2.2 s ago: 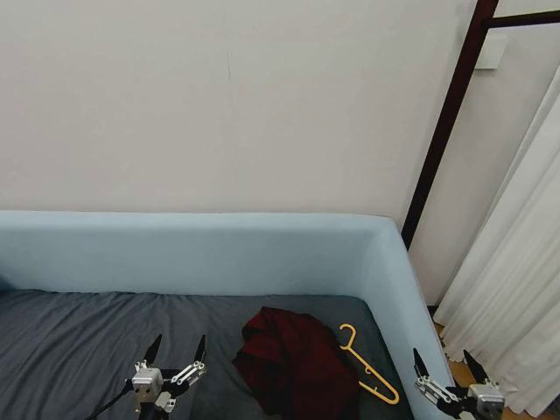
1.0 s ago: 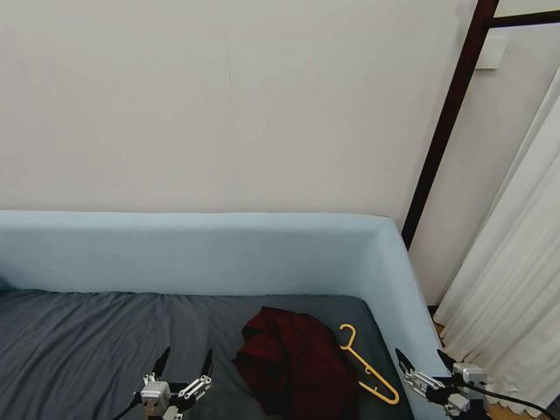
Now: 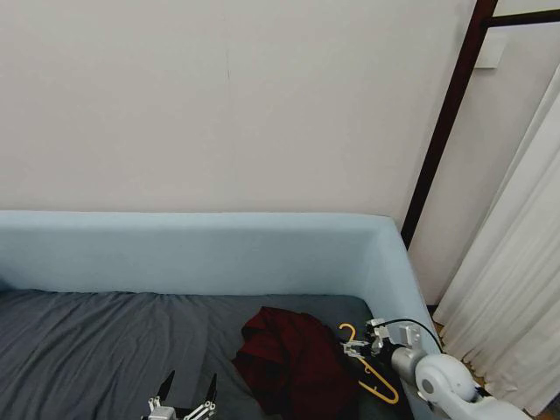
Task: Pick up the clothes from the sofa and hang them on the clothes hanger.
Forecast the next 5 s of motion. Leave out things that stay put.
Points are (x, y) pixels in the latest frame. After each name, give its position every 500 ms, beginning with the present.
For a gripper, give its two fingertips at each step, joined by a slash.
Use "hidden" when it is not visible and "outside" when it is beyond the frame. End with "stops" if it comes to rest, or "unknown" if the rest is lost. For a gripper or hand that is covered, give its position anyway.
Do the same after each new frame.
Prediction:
dark red shirt: (299, 363) (299, 363) (299, 363) (299, 363) (299, 363) (295, 354) (295, 308) (295, 278) (296, 254) (311, 292) (331, 345)
robot's left gripper: (174, 374)/(212, 375) (170, 379)/(208, 382) (166, 380)/(205, 382) (163, 377)/(202, 379) (164, 377)/(202, 379) (161, 374)/(199, 375) (163, 371)/(201, 371) (156, 367)/(195, 366) (159, 363)/(198, 362) (159, 366)/(198, 365) (146, 377)/(185, 374)
robot's right gripper: (361, 333)/(337, 337) (332, 325)/(309, 330) (332, 336)/(312, 341) (322, 339)/(315, 340) (317, 337)/(317, 338) (312, 312)/(312, 312) (305, 260)/(304, 260) (271, 149)/(270, 149) (327, 135)/(327, 135) (338, 170)/(338, 170) (283, 247)/(283, 247)

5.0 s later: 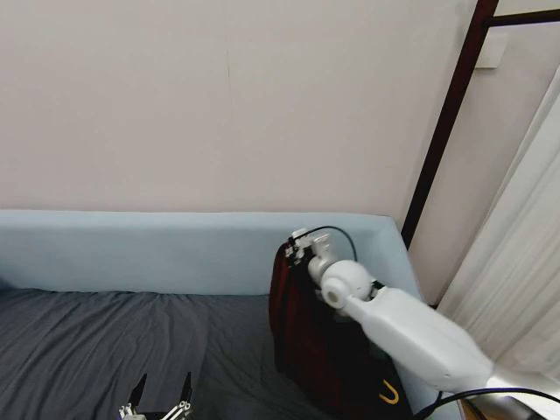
dark red shirt: (331, 345) (313, 356) (303, 357) stops
robot's left gripper: (146, 377)/(185, 374) (141, 383)/(180, 379) (139, 380)/(179, 377) (153, 383)/(193, 380) (178, 360)/(213, 358) (182, 357)/(216, 356) (178, 364)/(214, 363) (176, 364)/(212, 364) (177, 363)/(212, 363) (181, 362)/(215, 362) (205, 350)/(237, 347)
robot's right gripper: (283, 247)/(283, 247) (227, 302)/(227, 302) (230, 323)/(219, 335) (280, 310)/(257, 329) (350, 298)/(325, 313) (351, 309)/(326, 314) (349, 317)/(326, 321) (345, 318)/(326, 320) (336, 321)/(327, 322) (328, 322)/(328, 322) (331, 308)/(331, 308)

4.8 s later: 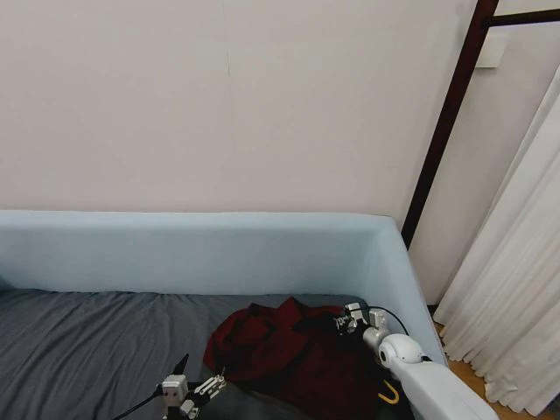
dark red shirt: (303, 356) (304, 354) (305, 352) (305, 351) (305, 350) (305, 350) (303, 345) (300, 333) (298, 302) (299, 284) (287, 311)
robot's left gripper: (187, 357)/(220, 356) (231, 345)/(260, 342) (257, 320)/(285, 319) (268, 321)/(295, 324) (272, 324)/(291, 326) (277, 320)/(282, 320) (275, 312)/(276, 312) (250, 266)/(250, 266) (215, 206)/(215, 206) (205, 166)/(205, 166) (198, 179)/(198, 179)
robot's right gripper: (332, 316)/(332, 316) (332, 301)/(332, 301) (330, 294)/(330, 294) (328, 293)/(328, 293) (326, 291)/(326, 291) (328, 291)/(328, 291) (328, 294)/(328, 294) (345, 262)/(345, 262) (358, 212)/(358, 212) (393, 166)/(393, 166) (376, 188)/(376, 188)

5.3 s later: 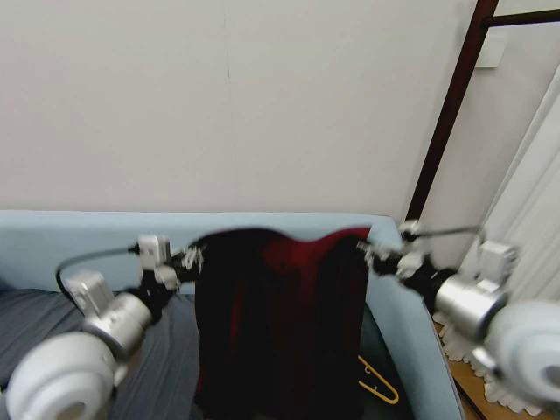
dark red shirt: (280, 328) (282, 341) (283, 354) (283, 362) stops
yellow clothes hanger: (342, 360) (342, 360) (342, 360) (342, 360) (342, 360) (342, 360) (342, 360) (344, 357) (350, 347) (356, 337) (358, 316)
robot's left gripper: (207, 223)/(207, 223) (207, 284)/(207, 284) (221, 302)/(222, 302) (226, 301)/(226, 300) (220, 301)/(221, 301) (215, 303)/(216, 303) (217, 305)/(217, 305) (219, 305)/(219, 305) (219, 306)/(219, 306) (220, 307)/(220, 307) (221, 302)/(221, 302)
robot's right gripper: (357, 224)/(357, 224) (324, 289)/(324, 289) (314, 304)/(314, 304) (324, 298)/(317, 299) (352, 302)/(331, 306) (382, 327)/(357, 334) (380, 347)/(358, 360) (370, 347)/(356, 360) (362, 352)/(358, 356) (362, 355)/(361, 356) (382, 310)/(381, 311)

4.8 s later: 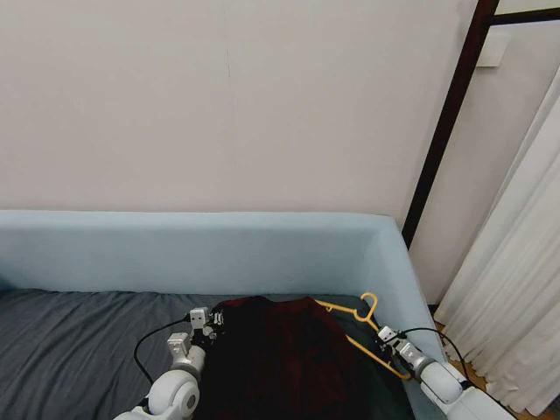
dark red shirt: (282, 362) (277, 362) (272, 361) (273, 359) (277, 362) (284, 360) (288, 355) (287, 352) (289, 352) (295, 352) (296, 350)
yellow clothes hanger: (360, 332) (357, 293) (351, 289) (323, 309) (298, 310) (293, 301) (289, 292) (280, 291) (281, 288) (291, 283) (297, 278)
robot's left gripper: (221, 304)/(221, 304) (219, 298)/(219, 298) (217, 289)/(218, 289) (217, 283)/(217, 283) (229, 287)/(229, 287) (248, 289)/(248, 289) (268, 268)/(268, 268) (288, 266)/(288, 266) (291, 280)/(291, 280) (287, 295)/(287, 295) (285, 310)/(296, 315)
robot's right gripper: (377, 329)/(376, 330) (381, 286)/(380, 287) (381, 288)/(380, 289) (354, 311)/(353, 313) (328, 311)/(327, 313) (323, 304)/(322, 305) (319, 287)/(317, 289) (313, 288)/(311, 289) (316, 285)/(315, 286) (322, 282)/(321, 283) (328, 279)/(326, 280)

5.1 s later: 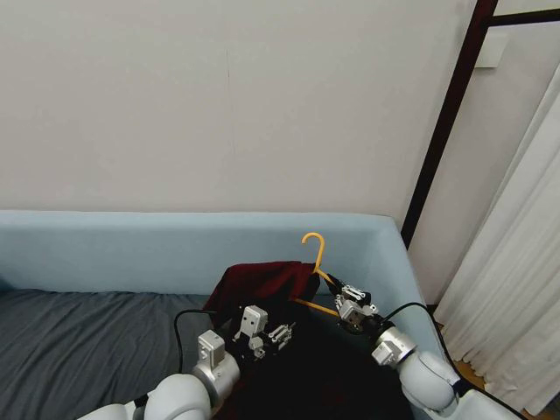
dark red shirt: (297, 350) (291, 351) (287, 354) (287, 356) (289, 357) (287, 359) (285, 360) (284, 361) (279, 358) (275, 356) (273, 357)
yellow clothes hanger: (298, 277) (292, 280) (285, 288) (285, 292) (289, 294) (287, 298) (282, 302) (279, 304) (272, 298) (264, 292) (260, 295)
robot's left gripper: (281, 305)/(297, 313) (245, 261)/(272, 282) (227, 261)/(247, 289) (238, 265)/(252, 291) (261, 272)/(271, 300) (273, 285)/(278, 308) (272, 295)/(274, 302) (270, 301)/(271, 304) (260, 300)/(261, 303) (251, 285)/(252, 288) (247, 295)/(247, 298)
robot's right gripper: (329, 278)/(328, 279) (328, 277)/(327, 278) (313, 284)/(312, 285) (314, 286)/(314, 287) (318, 284)/(318, 286) (319, 289)/(318, 291) (312, 292)/(311, 293) (311, 295)/(310, 296) (313, 290)/(306, 302) (347, 293)/(319, 318) (370, 326)/(342, 340)

